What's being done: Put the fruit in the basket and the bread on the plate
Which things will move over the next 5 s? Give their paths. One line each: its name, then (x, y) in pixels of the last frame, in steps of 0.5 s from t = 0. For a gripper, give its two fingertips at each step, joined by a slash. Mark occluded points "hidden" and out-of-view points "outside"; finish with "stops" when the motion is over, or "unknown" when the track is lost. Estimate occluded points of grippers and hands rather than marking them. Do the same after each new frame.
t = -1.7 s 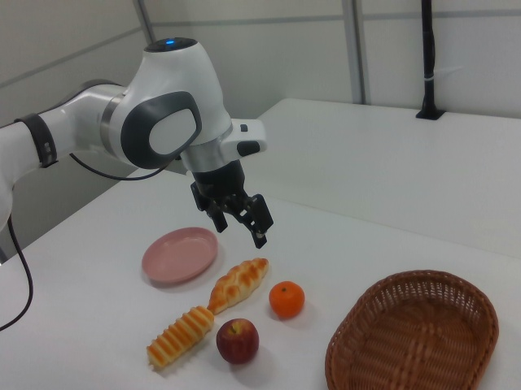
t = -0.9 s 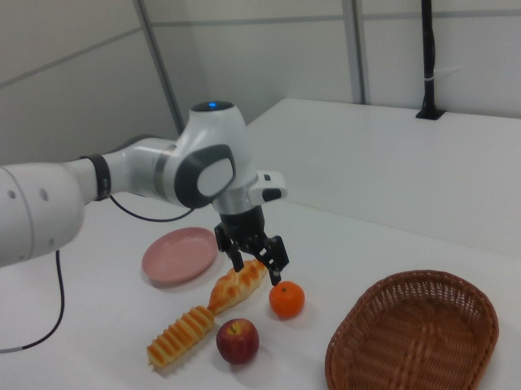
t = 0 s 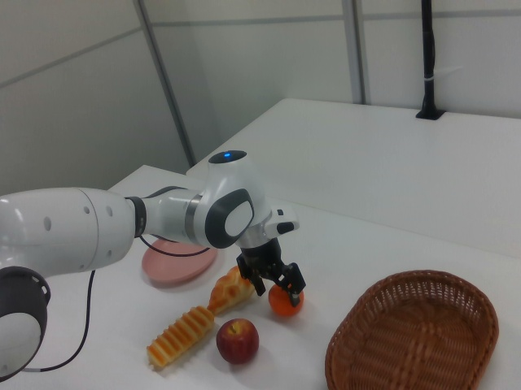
orange: (287, 299) (298, 281) (310, 263) (369, 285) (396, 301) (399, 313) (401, 323) stops
braided bread: (239, 284) (239, 284) (239, 284) (239, 284) (239, 284) (239, 284) (239, 284) (239, 285) (239, 285) (229, 279) (200, 263)
gripper: (295, 304)/(263, 294) (298, 305)/(273, 295) (321, 275)/(296, 261) (398, 302)/(366, 284) (412, 318)/(381, 300) (421, 298)/(385, 276) (323, 263)/(290, 247) (247, 266)/(219, 253) (251, 295)/(223, 286) (246, 295)/(231, 290) (246, 288)/(241, 286)

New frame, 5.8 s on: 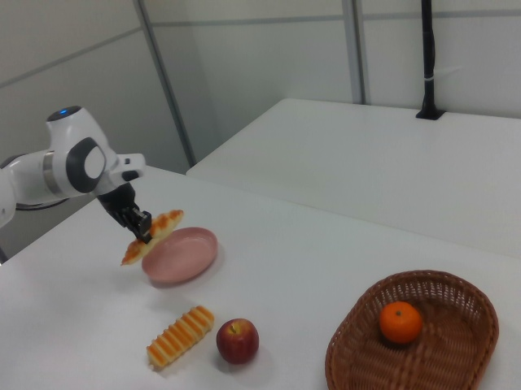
braided bread: (152, 236) (160, 242) (169, 248) (175, 253) (175, 253) (175, 253) (175, 253) (175, 253) hidden hidden hidden
red apple: (238, 340) (238, 340) (238, 340) (238, 340) (238, 340) (238, 341) (238, 341) (238, 341) (242, 343) (247, 344) (255, 347)
gripper: (149, 241)/(144, 239) (164, 245)/(161, 243) (170, 240)/(157, 235) (187, 242)/(169, 235) (232, 264)/(199, 255) (237, 313)/(206, 300) (257, 341)/(226, 327) (253, 347)/(223, 333) (258, 353)/(228, 339) (260, 353)/(231, 340) (267, 355)/(238, 341)

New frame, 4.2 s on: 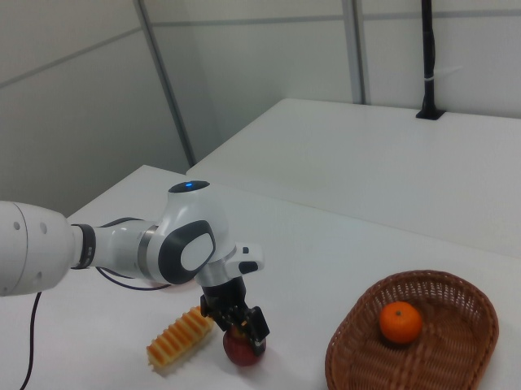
red apple: (244, 344) (248, 345) (261, 348) (271, 350) (273, 350) (278, 349) (307, 343) (336, 337) (363, 334) (377, 346) (385, 354)
gripper: (259, 352)/(229, 339) (262, 354)/(233, 340) (276, 347)/(247, 332) (281, 342)/(260, 330) (286, 346)/(257, 330) (287, 356)/(255, 339) (288, 358)/(259, 343) (307, 333)/(277, 314) (386, 352)/(352, 326) (398, 361)/(362, 333) (307, 308)/(274, 289)

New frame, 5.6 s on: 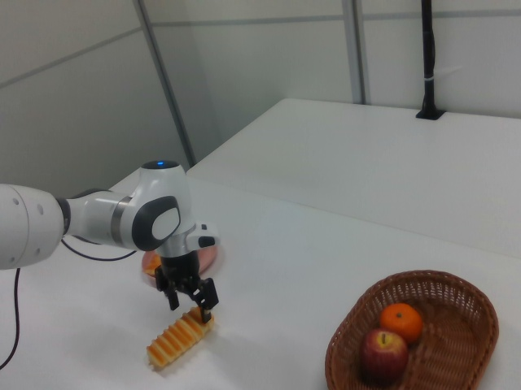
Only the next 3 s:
ridged bread: (180, 337) (182, 333) (184, 316) (185, 258) (183, 256) (185, 256) (189, 257)
gripper: (207, 321)/(177, 309) (200, 340)/(176, 332) (199, 314)/(190, 310) (195, 258)/(190, 255) (189, 253)/(185, 251) (196, 255)/(186, 247) (184, 235)/(165, 223)

